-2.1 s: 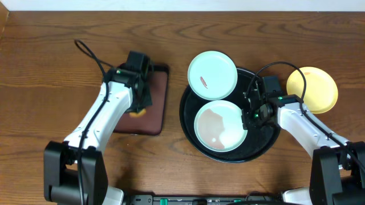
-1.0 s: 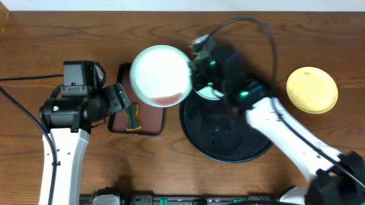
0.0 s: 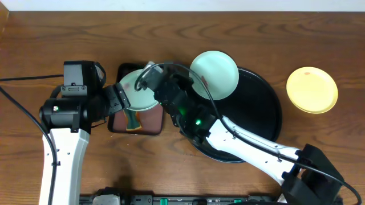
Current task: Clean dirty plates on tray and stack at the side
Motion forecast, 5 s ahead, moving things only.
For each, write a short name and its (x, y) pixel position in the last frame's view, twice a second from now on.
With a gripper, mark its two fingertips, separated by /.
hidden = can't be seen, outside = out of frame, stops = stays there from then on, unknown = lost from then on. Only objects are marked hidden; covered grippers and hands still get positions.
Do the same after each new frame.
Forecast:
robot's right gripper: (167, 68)/(167, 68) (163, 98)/(177, 97) (144, 112)/(157, 116) (146, 104)/(158, 108) (155, 100)/(159, 101) (157, 101)/(159, 101) (146, 112)/(154, 109) (139, 101)/(148, 107) (146, 101)/(155, 105) (134, 88)/(160, 88) (133, 107)/(147, 112)

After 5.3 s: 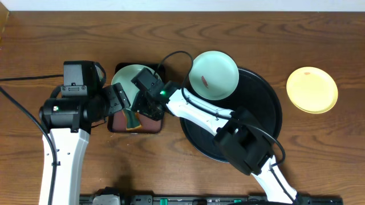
pale green plate: (136, 87) (135, 88) (127, 94) (136, 92) (150, 87) (153, 74) (140, 55) (142, 52) (148, 55) (181, 66) (246, 76)
robot's right gripper: (134, 108)/(146, 114) (138, 104)/(148, 110) (145, 106)/(145, 106) (151, 106)/(151, 106) (173, 73)/(173, 73) (167, 59)/(167, 59) (159, 41)/(159, 41) (154, 36)/(154, 36) (154, 36)/(154, 36) (175, 59)/(175, 59) (273, 44)/(273, 44)

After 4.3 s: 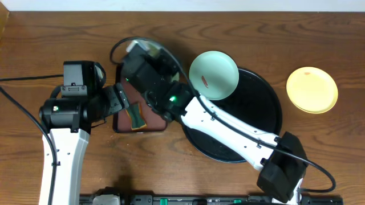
pale green plate: (155, 61) (220, 72) (285, 82) (311, 87) stops
pale green plate: (214, 75) (214, 75) (214, 75) (214, 75) (214, 75) (216, 79) (217, 83) (218, 92) (218, 105) stops
green and yellow sponge: (136, 116) (136, 116) (136, 116) (136, 116) (136, 116) (136, 116) (136, 116) (136, 116) (136, 116) (143, 112) (151, 108)
robot's left gripper: (99, 107)/(123, 96) (99, 107)/(123, 96) (99, 107)/(123, 96) (99, 107)/(123, 96) (99, 107)/(123, 96) (99, 107)/(123, 96) (99, 107)/(123, 96) (99, 107)/(123, 96) (110, 111)/(134, 101) (128, 115)/(142, 109) (136, 121)/(137, 121)
robot's right gripper: (166, 51)/(166, 51) (230, 40)/(230, 40) (330, 76)/(330, 76) (333, 103)/(338, 110) (267, 62)/(278, 65) (228, 64)/(240, 61) (235, 68)/(235, 68) (243, 102)/(243, 102) (240, 100)/(241, 100) stops

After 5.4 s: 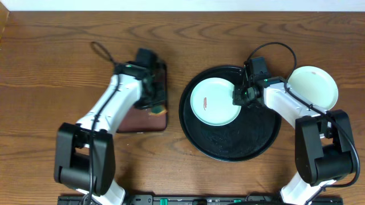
pale green plate: (216, 101) (216, 101) (216, 101) (215, 101) (215, 101) (214, 101) (196, 95) (162, 83) (148, 76) (151, 58) (156, 63)
green and yellow sponge: (156, 105) (203, 100) (206, 102) (197, 103) (171, 98) (142, 102) (136, 110) stops
robot's left gripper: (156, 102)/(157, 102) (213, 96)/(214, 96) (201, 103)/(202, 103) (193, 99)/(194, 99) (165, 91)/(166, 90) (128, 106)/(141, 102) (106, 95)/(131, 85) (103, 95)/(128, 84) stops
robot's right gripper: (239, 99)/(239, 99) (239, 99)/(239, 99) (239, 99)/(239, 99) (238, 100)/(238, 100) (238, 100)/(238, 100) (237, 100)/(237, 100) (234, 95)/(234, 95) (188, 61)/(188, 61) (166, 59)/(166, 59) (169, 50)/(169, 50) (172, 54)/(172, 54)

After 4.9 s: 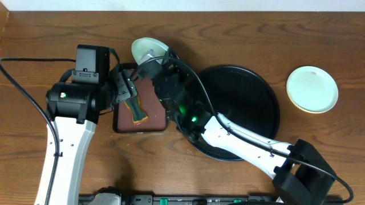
pale green plate: (154, 59) (184, 76) (240, 78) (301, 87) (313, 89) stops
robot's left gripper: (103, 95)/(128, 84) (103, 94)/(128, 83) (107, 95)/(132, 83) (108, 95)/(132, 83) (108, 95)/(132, 83) (108, 95)/(132, 83) (108, 95)/(132, 83) (108, 95)/(133, 83) (109, 95)/(133, 83) (108, 95)/(133, 83) (77, 101)/(104, 89)
robot's right gripper: (171, 51)/(171, 51) (201, 73)/(201, 73) (280, 74)/(280, 74) (338, 103)/(339, 106) (318, 65)/(329, 75) (275, 99)/(303, 99) (286, 118)/(319, 125) (285, 119)/(315, 128) (284, 113)/(313, 121) stops

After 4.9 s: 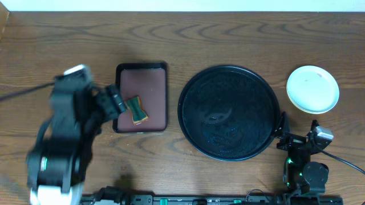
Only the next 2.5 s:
robot's left gripper: (86, 99)/(113, 88) (75, 118)/(100, 107) (90, 120)/(112, 112) (93, 121)/(115, 114) stops

